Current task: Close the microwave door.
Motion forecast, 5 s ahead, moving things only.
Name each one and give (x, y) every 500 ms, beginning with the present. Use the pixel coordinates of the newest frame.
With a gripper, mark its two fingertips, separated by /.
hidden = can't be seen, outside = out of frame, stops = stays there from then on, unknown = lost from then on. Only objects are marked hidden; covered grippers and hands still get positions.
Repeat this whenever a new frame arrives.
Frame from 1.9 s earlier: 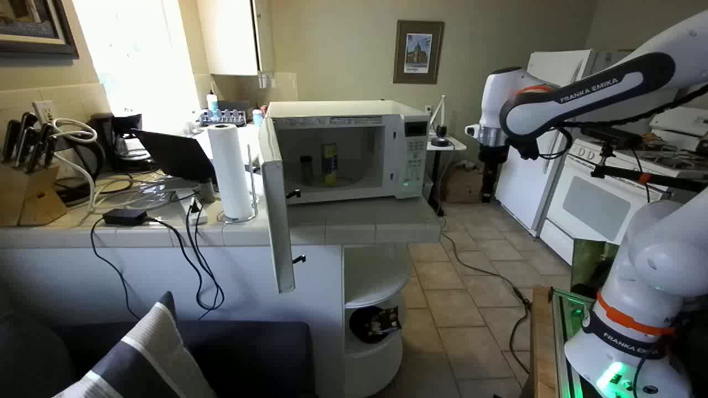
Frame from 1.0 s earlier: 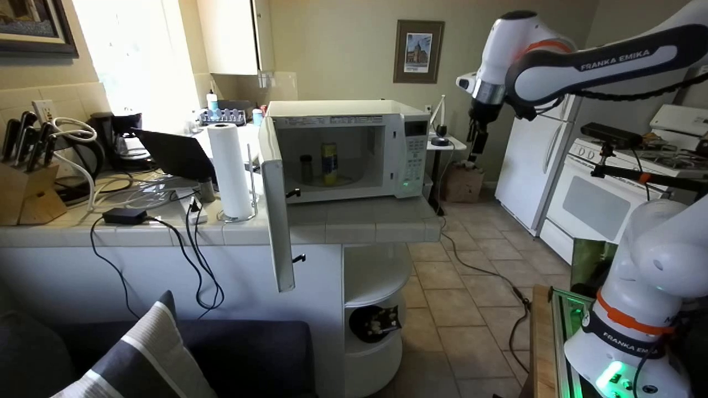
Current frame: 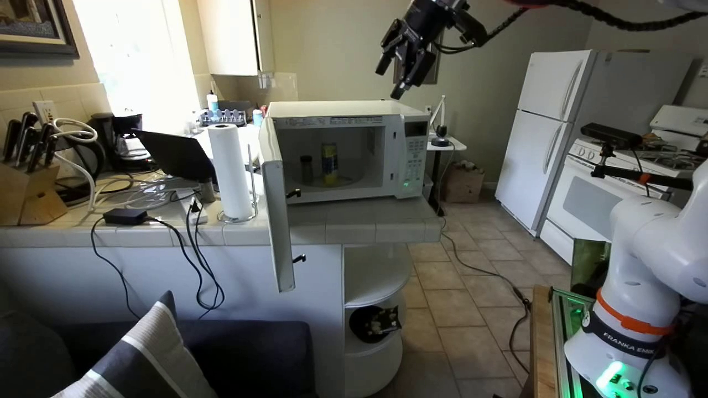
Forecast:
white microwave door: (274, 190) (274, 190) (274, 190) (274, 190) (274, 190) (275, 190) (277, 190) (278, 190) (291, 187) (306, 183) (321, 178)
gripper: (379, 74)/(394, 97) (338, 79)/(351, 97) (338, 77)/(351, 95) (325, 85)/(338, 100) (281, 96)/(284, 102) (251, 131)/(251, 131) (253, 150)/(253, 150) (262, 156)/(262, 156) (292, 155)/(292, 155) (349, 163)/(349, 163) (367, 155)/(366, 155)

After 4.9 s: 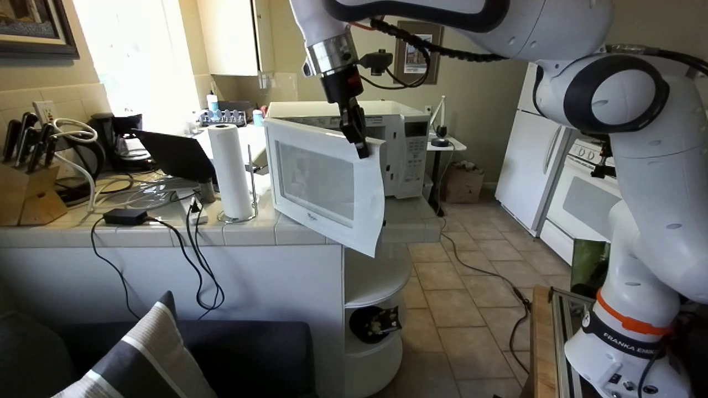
white microwave door: (320, 179) (328, 173) (336, 168) (338, 164) stops
gripper: (365, 156)/(365, 156) (371, 143)/(371, 143) (379, 131)/(379, 131) (393, 138)/(393, 138) (394, 134)/(394, 134) (399, 131)/(399, 132) (400, 127)/(400, 127) (399, 125)/(399, 125) (397, 124)/(397, 125) (383, 118)/(383, 118) (360, 114)/(360, 114)

